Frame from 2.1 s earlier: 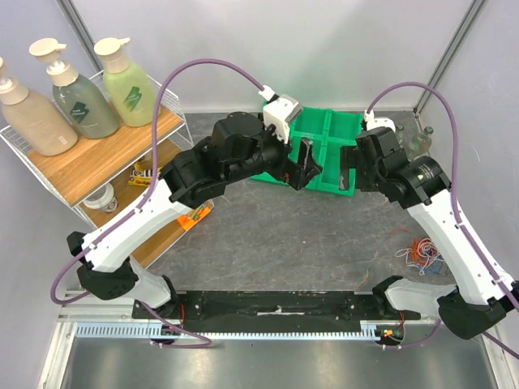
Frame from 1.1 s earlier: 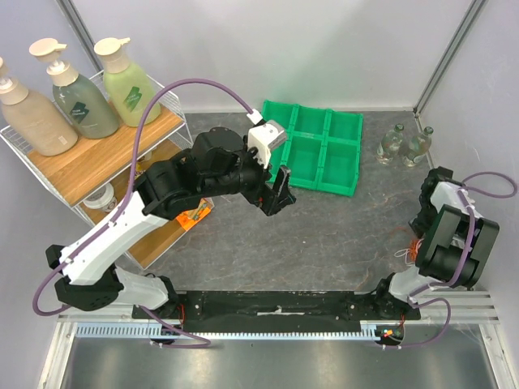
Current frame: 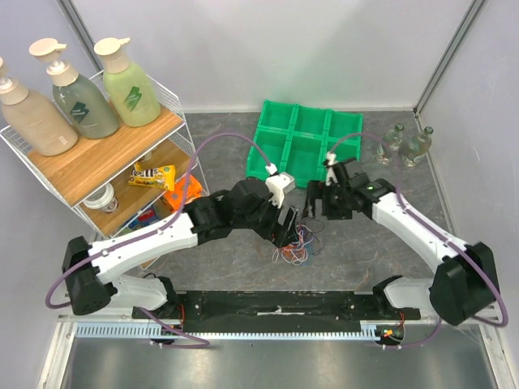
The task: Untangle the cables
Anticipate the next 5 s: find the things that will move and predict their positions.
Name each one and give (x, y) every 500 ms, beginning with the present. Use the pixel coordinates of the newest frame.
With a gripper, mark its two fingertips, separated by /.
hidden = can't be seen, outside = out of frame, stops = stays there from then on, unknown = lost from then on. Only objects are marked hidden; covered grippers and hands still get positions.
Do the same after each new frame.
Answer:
tangled multicoloured cable bundle: (298, 244) (298, 244) (297, 245) (297, 245) (314, 239) (310, 232) (293, 227) (294, 226) (302, 227) (302, 227) (298, 229)
orange cable: (290, 242) (290, 242) (290, 242) (290, 242) (309, 235) (308, 218) (296, 206) (297, 195) (301, 181) stops
white cable: (291, 249) (291, 249) (291, 249) (291, 249) (311, 243) (304, 234) (285, 224) (290, 222) (302, 220) (305, 220) (300, 221)
light blue cable: (302, 247) (302, 247) (302, 247) (302, 247) (316, 234) (306, 236) (285, 233) (289, 229) (294, 228) (291, 226) (283, 225)
robot's left gripper: (278, 223)/(297, 237) (279, 231)/(292, 236) (283, 225)/(296, 229) (286, 229)/(295, 230) (287, 217)/(287, 217) (301, 150)/(301, 150) (312, 142)/(312, 142) (309, 118)/(309, 118) (294, 72)/(294, 72) (305, 81)/(305, 81) (303, 79)/(303, 79)
robot's right gripper: (303, 218)/(326, 218) (311, 230)/(327, 231) (303, 234)/(316, 235) (304, 236)/(313, 237) (332, 238)/(332, 238) (339, 230)/(342, 229) (312, 203)/(326, 202) (301, 207)/(301, 207) (335, 234)/(335, 234) (320, 202)/(335, 200) (297, 201)/(308, 195)

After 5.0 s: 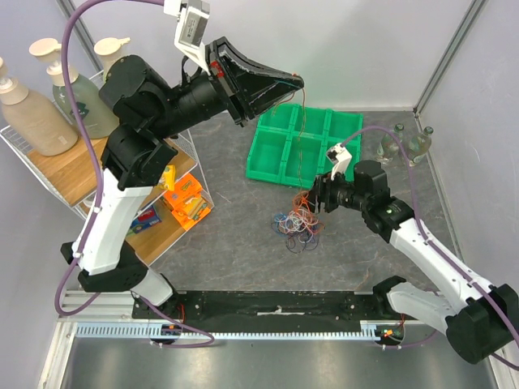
tangled multicoloured cable bundle: (298, 229) (307, 229) (327, 230) (339, 234) stops
orange cable: (302, 182) (299, 168) (295, 145) (289, 163) (293, 168) (298, 169) (299, 169) (301, 169) (300, 202) (297, 234) (295, 236)
white cable: (300, 221) (307, 222) (328, 223) (334, 226) (337, 227) (337, 226) (337, 228) (336, 229) stops
light blue cable: (283, 224) (292, 228) (313, 234) (327, 234) (330, 235) (331, 235) (331, 236) (331, 237) (330, 235) stops
robot's left gripper: (303, 79)/(303, 79) (277, 49)/(277, 49) (225, 16)/(225, 16) (241, 32)/(241, 32) (272, 54)/(272, 54) (276, 61)/(276, 61) (278, 64)/(278, 64) (281, 69)/(281, 69) (284, 110)/(284, 110) (265, 206)/(270, 207) (280, 208)/(289, 214)
robot's right gripper: (297, 201)/(308, 195) (298, 221)/(302, 221) (358, 224)/(358, 224) (352, 217)/(367, 221) (317, 199)/(331, 194) (314, 198)/(327, 192) (320, 213)/(334, 207) (311, 228)/(320, 222) (316, 206)/(316, 206) (312, 212)/(312, 212) (310, 208)/(310, 208)

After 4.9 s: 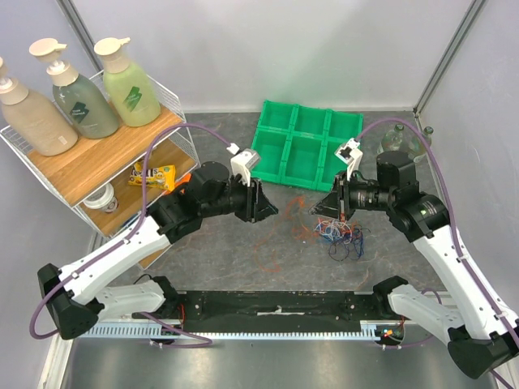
orange cable: (289, 234) (314, 240) (312, 211) (357, 207) (345, 182) (341, 165) (346, 106) (349, 123) (327, 119) (346, 142) (339, 137)
light blue cable: (327, 232) (327, 232) (327, 232) (322, 232) (318, 233) stops
robot's left gripper: (271, 207)/(277, 210) (302, 218)/(310, 224) (294, 208)/(294, 208) (254, 201)/(254, 201) (276, 179)/(294, 194) (323, 202)/(336, 212) (322, 216)/(332, 221) (289, 212)/(299, 222) (274, 202)/(285, 212) (271, 195)/(283, 206) (271, 193)/(283, 205)
robot's right gripper: (310, 210)/(310, 210) (309, 206)/(309, 206) (328, 196)/(328, 196) (415, 188)/(415, 188) (366, 148)/(366, 148) (351, 123)/(351, 123) (434, 35)/(434, 35) (377, 43)/(377, 43) (352, 98)/(352, 98) (367, 96)/(367, 96) (363, 97)/(363, 97)

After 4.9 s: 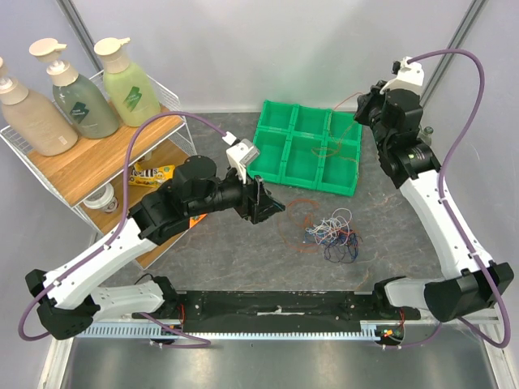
orange cable: (339, 139) (340, 125) (333, 113) (339, 138) (342, 135) (345, 133) (344, 124) (341, 118) (340, 137) (339, 155) (338, 165)
robot's right gripper: (363, 97)/(363, 97) (362, 72)/(362, 72) (359, 79)/(359, 79) (375, 98)/(375, 98) (389, 64)/(389, 64) (375, 82)/(375, 82) (377, 68)/(377, 68) (372, 81)/(372, 81) (373, 102)/(373, 102) (354, 125)/(354, 125) (343, 157)/(343, 157)

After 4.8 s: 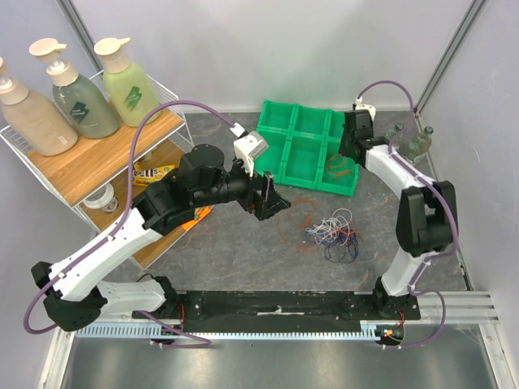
white cable: (328, 229) (328, 229) (328, 229) (327, 230) (329, 207) (330, 155) (316, 133) (314, 156) (311, 173) (308, 187) (304, 194)
light blue cable: (315, 235) (315, 235) (315, 235) (315, 235) (318, 224) (320, 211) (308, 246) (304, 251) stops
robot's left gripper: (272, 186)/(289, 202) (277, 189)/(295, 203) (293, 219)/(306, 225) (313, 227)/(323, 231) (321, 218)/(321, 218) (317, 131)/(317, 131) (299, 83)/(299, 83) (307, 113)/(307, 113) (298, 144)/(298, 144) (310, 167)/(310, 167) (299, 160)/(299, 160)
robot's right gripper: (349, 150)/(349, 150) (335, 156)/(345, 157) (344, 196)/(362, 199) (333, 226)/(348, 229) (344, 232)/(350, 233) (356, 233)/(356, 233) (359, 235)/(359, 235) (341, 190)/(361, 191) (335, 162)/(355, 159) (298, 175)/(305, 163) (315, 163)/(332, 151)

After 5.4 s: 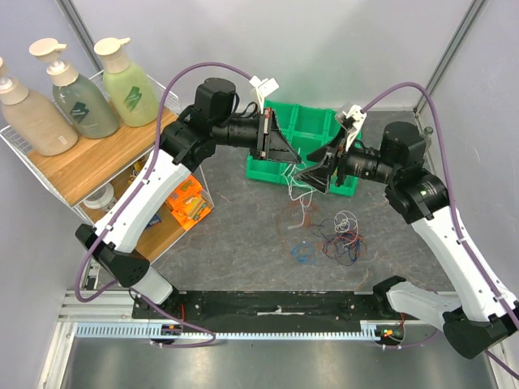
white cable: (300, 187) (306, 195) (302, 176) (303, 161) (312, 138) (307, 118) (303, 113) (305, 147) (304, 164) (302, 167) (303, 162)
robot's left gripper: (301, 160)/(301, 160) (305, 151)/(305, 151) (303, 142)/(303, 142) (259, 136)/(278, 136) (243, 148)/(260, 152) (239, 155)/(254, 159) (241, 150)/(258, 156) (240, 147)/(258, 154) (240, 148)/(258, 156) (238, 150)/(255, 158) (246, 177)/(261, 185)
robot's right gripper: (296, 174)/(307, 157) (285, 182)/(293, 169) (293, 163)/(293, 163) (295, 143)/(295, 143) (308, 117)/(308, 117) (300, 90)/(300, 90) (298, 92)/(298, 92) (303, 141)/(303, 141) (305, 158)/(305, 158) (300, 162)/(310, 163) (315, 164)/(328, 164)

